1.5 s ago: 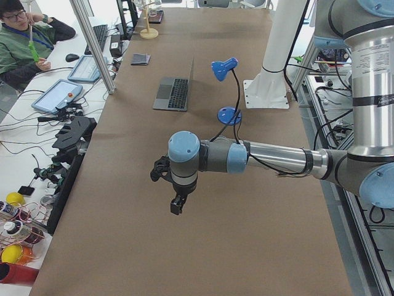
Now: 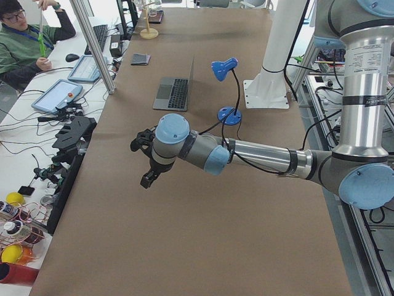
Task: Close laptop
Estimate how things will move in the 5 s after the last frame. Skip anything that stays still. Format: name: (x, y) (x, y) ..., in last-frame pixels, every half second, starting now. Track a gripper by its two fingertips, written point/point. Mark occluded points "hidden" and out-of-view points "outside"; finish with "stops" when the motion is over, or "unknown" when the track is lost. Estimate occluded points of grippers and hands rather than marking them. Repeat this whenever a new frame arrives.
robot's left gripper: (148, 184)/(164, 168) (159, 160)/(170, 142) (173, 139)/(181, 121) (183, 116)/(189, 100) (196, 102)/(198, 95) (206, 95)/(206, 95) (205, 86)/(205, 86) (202, 83)/(202, 83) (199, 84)/(199, 84) (194, 84)/(194, 84) (189, 82)/(189, 82)
robot's right gripper: (198, 7)/(195, 5) (197, 14)/(196, 13) (197, 29)/(197, 28) (207, 36)/(208, 36) (216, 40)/(216, 40) (217, 51)/(217, 51) (213, 57)/(213, 57) (208, 59)/(208, 59) (201, 57)/(201, 57) (199, 58)/(199, 58) (196, 58)/(196, 58)

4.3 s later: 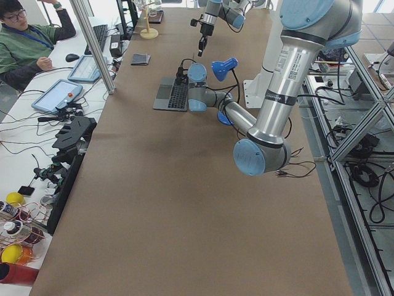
robot's left gripper: (196, 85)/(196, 85) (191, 82)/(191, 82) (184, 82)/(184, 82) (177, 84)/(177, 84) (169, 88)/(169, 88) (162, 96)/(162, 96) (160, 102)/(160, 102) (161, 97)/(161, 97) (161, 93)/(161, 92) (153, 116)/(159, 105) (148, 142)/(158, 128)
robot's right gripper: (200, 57)/(200, 57) (198, 58)/(198, 58) (193, 58)/(193, 58) (186, 59)/(186, 59) (175, 63)/(175, 63) (171, 69)/(171, 69) (170, 71)/(170, 71) (170, 69)/(170, 69) (169, 61)/(169, 61) (169, 48)/(171, 44) (177, 30)/(178, 24)

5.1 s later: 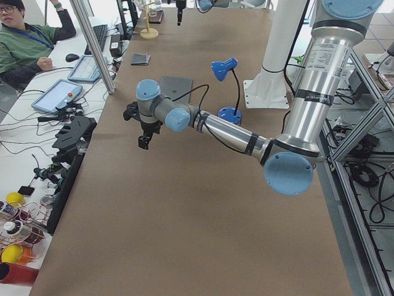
robot's left gripper: (146, 148)/(157, 134) (145, 177)/(159, 162) (157, 213)/(169, 193) (168, 223)/(178, 202) (170, 223)/(178, 200) (168, 217)/(176, 196) (170, 218)/(178, 197) (172, 220)/(179, 198) stops
robot's right gripper: (180, 27)/(180, 20) (190, 12)/(189, 5) (202, 2)/outside (207, 4)/outside stops

